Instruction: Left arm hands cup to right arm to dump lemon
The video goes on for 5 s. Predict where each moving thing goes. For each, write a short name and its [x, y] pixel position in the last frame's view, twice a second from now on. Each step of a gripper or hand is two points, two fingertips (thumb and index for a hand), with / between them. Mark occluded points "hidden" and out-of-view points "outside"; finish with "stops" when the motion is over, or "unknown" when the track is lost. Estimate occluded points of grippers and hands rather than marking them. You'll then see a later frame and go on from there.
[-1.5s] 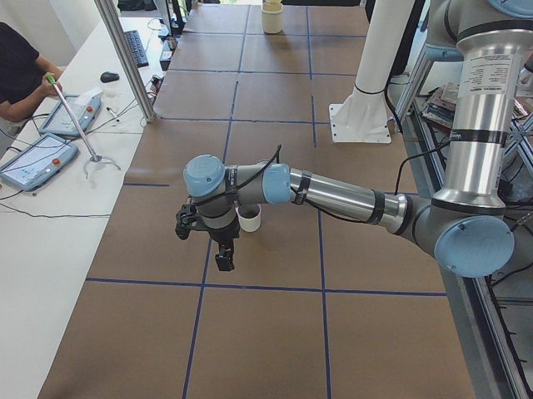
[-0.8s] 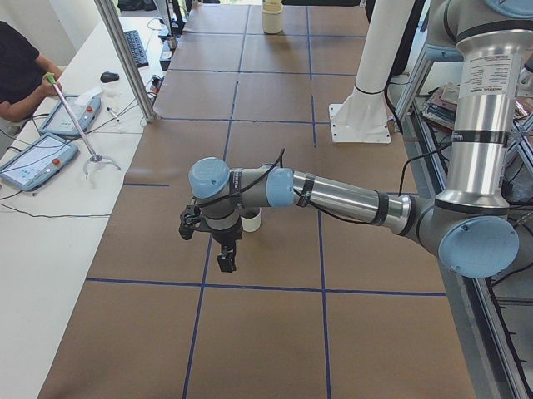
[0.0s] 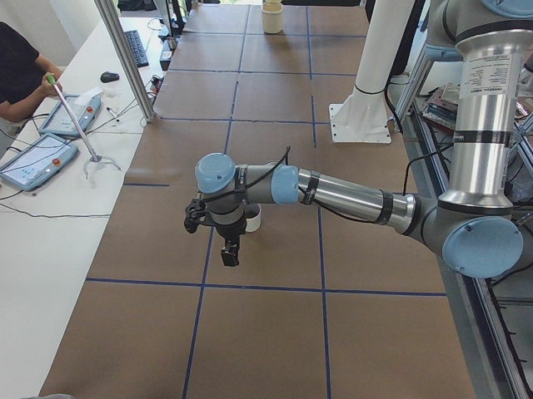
white cup with handle: [248, 218] [248, 218] [248, 218] [248, 218] [248, 218] [248, 186] [247, 149] [247, 113] [248, 83] [254, 76] [260, 70]
robot's left gripper: [235, 262]/[242, 234] [240, 234]/[245, 209] [249, 232]/[253, 210] [252, 235]/[254, 214] [249, 235]/[251, 218] [253, 198]/[253, 197] [249, 141]/[248, 140] [253, 101]/[253, 100] [253, 79]/[252, 78] [261, 70]/[260, 69] [270, 67]/[269, 66]
robot's right gripper: [286, 7]/[285, 0] [284, 6]/[283, 0] [284, 6]/[282, 0] [284, 6]/[282, 0] [284, 6]/[282, 0] [282, 10]/[279, 4] [272, 22]/[269, 17] [263, 34]/[259, 29] [268, 52]/[261, 46] [282, 68]/[274, 59] [283, 71]/[276, 61]

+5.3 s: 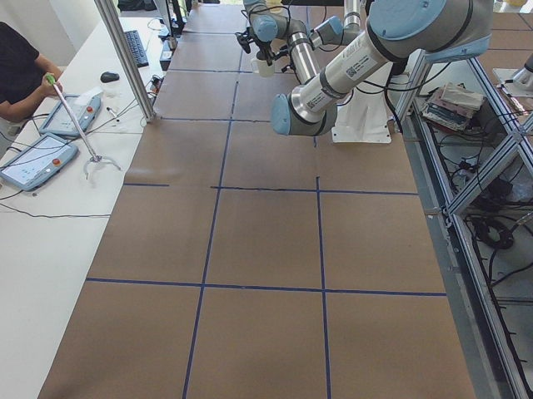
white cup with handle: [264, 67] [265, 66] [267, 65] [270, 65] [272, 64] [274, 63] [274, 59] [273, 55] hidden hidden hidden
robot's left gripper: [270, 66]/[270, 65] [271, 65]/[271, 64] [274, 64]/[273, 63] [276, 64]/[275, 63] [282, 62]/[281, 61] [284, 60]/[283, 59] [287, 56]/[278, 45] [277, 66]/[268, 53] stops
robot's right gripper: [282, 71]/[275, 61] [281, 71]/[274, 60] [281, 71]/[274, 60] [280, 70]/[273, 59] [279, 70]/[273, 59] [277, 71]/[272, 60] [277, 71]/[272, 60] [275, 59]/[272, 51] [273, 36]/[271, 30] [275, 21]/[273, 18] [274, 8]/[273, 9]

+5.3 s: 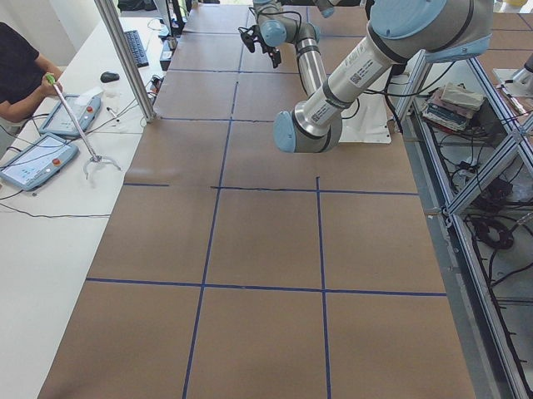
white cup with handle: hidden hidden hidden hidden hidden hidden hidden hidden hidden [243, 48] [252, 55]
robot's left gripper: [275, 68]/[266, 54] [275, 67]/[266, 53] [275, 65]/[266, 51] [274, 65]/[265, 51] [274, 66]/[265, 52] [274, 67]/[264, 53] [272, 69]/[263, 55] [260, 63]/[252, 47] [251, 58]/[244, 42] [248, 61]/[242, 45] [251, 64]/[245, 48]
robot's right gripper: [271, 5]/[272, 10] outside/[270, 5] outside/[271, 3] outside outside outside outside [235, 1]/[242, 14] [237, 33]/[241, 35] [246, 60]/[247, 52] [254, 71]/[254, 59]

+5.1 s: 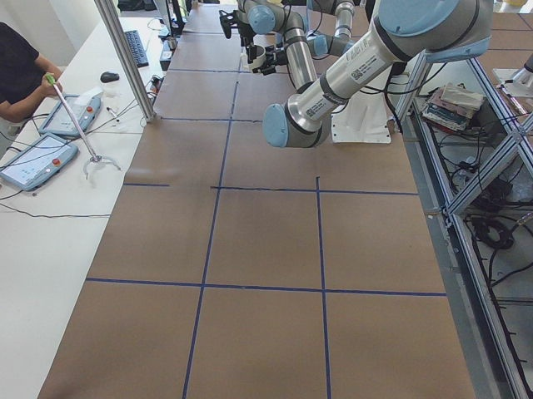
white cup with handle: [254, 57] [256, 58] [258, 60] [260, 60] [261, 61] [260, 57] [259, 74] [259, 119] [258, 165] [257, 185] [256, 202]
hand on the right: [58, 78]/[62, 85] [58, 78]/[62, 85] [58, 78]/[62, 85] outside outside outside outside outside [5, 31]/[1, 35] [21, 45]/[19, 50] [39, 61]/[39, 66]
robot's left gripper: [254, 66]/[247, 50] [268, 68]/[261, 53] [269, 68]/[264, 53] [269, 68]/[265, 57] [267, 63]/[267, 63] [268, 62]/[268, 61] [261, 62]/[261, 61] [265, 109]/[265, 108] [259, 175]/[259, 174] [252, 217]/[252, 216] [255, 234]/[254, 224]
robot's right gripper: [254, 72]/[255, 59] [255, 71]/[255, 59] [258, 72]/[258, 60] [261, 73]/[260, 61] [262, 72]/[262, 60] [268, 80]/[267, 65] [267, 88]/[266, 73] [259, 79]/[259, 65] [259, 65]/[258, 53] [261, 48]/[260, 38] [263, 35]/[264, 26]

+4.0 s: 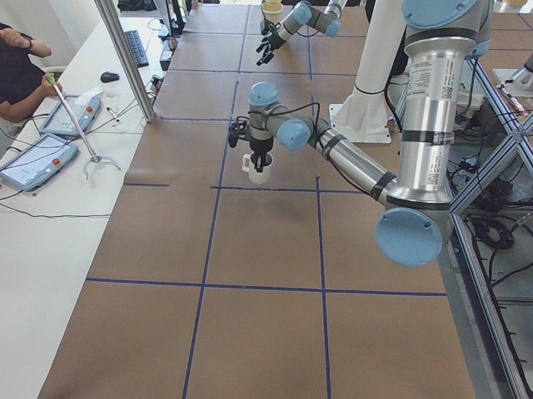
white cup with handle: [258, 168] [257, 186] [256, 204] [255, 222] hidden hidden hidden [255, 223] hidden hidden hidden
hand on the right: [5, 31]/[1, 35] [22, 46]/[21, 51] [40, 62]/[41, 67] [57, 77]/[60, 84] stops
robot's left gripper: [257, 179]/[258, 178] [253, 219]/[253, 218] [254, 234]/[254, 224] [234, 244]/[237, 219] [231, 254]/[240, 227] [247, 273]/[254, 244] [248, 269]/[252, 239] [246, 273]/[250, 243] [252, 278]/[256, 248] [257, 284]/[260, 254] [258, 283]/[260, 253]
robot's right gripper: [259, 63]/[258, 52] [261, 47]/[261, 37] [263, 34]/[264, 25] [277, 15]/[276, 7] [289, 12]/[289, 5] [291, 5]/outside stops

